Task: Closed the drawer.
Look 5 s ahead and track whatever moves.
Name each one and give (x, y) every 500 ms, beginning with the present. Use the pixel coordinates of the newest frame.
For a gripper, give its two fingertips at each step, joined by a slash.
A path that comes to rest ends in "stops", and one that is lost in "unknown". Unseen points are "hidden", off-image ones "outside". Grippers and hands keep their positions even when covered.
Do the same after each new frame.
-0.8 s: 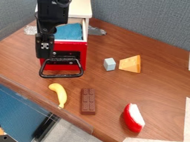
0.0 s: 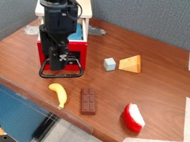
red drawer with black handle: (63, 47) (63, 47) (63, 47) (63, 47) (63, 46) (63, 43) (62, 39) (62, 37) (62, 35) stops
black robot gripper: (47, 56)/(57, 70) (46, 70)/(62, 82) (44, 83)/(67, 94) (44, 87)/(68, 95) (45, 88)/(69, 94) (48, 79)/(71, 84) (50, 69)/(72, 73) (48, 62)/(70, 65) (46, 52)/(68, 56) (45, 47)/(67, 51) (46, 45)/(69, 49)

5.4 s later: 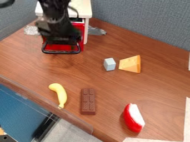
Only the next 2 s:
black robot gripper: (48, 44)/(73, 49) (50, 58)/(71, 62) (50, 56)/(71, 60) (48, 52)/(69, 56) (44, 41)/(67, 46)

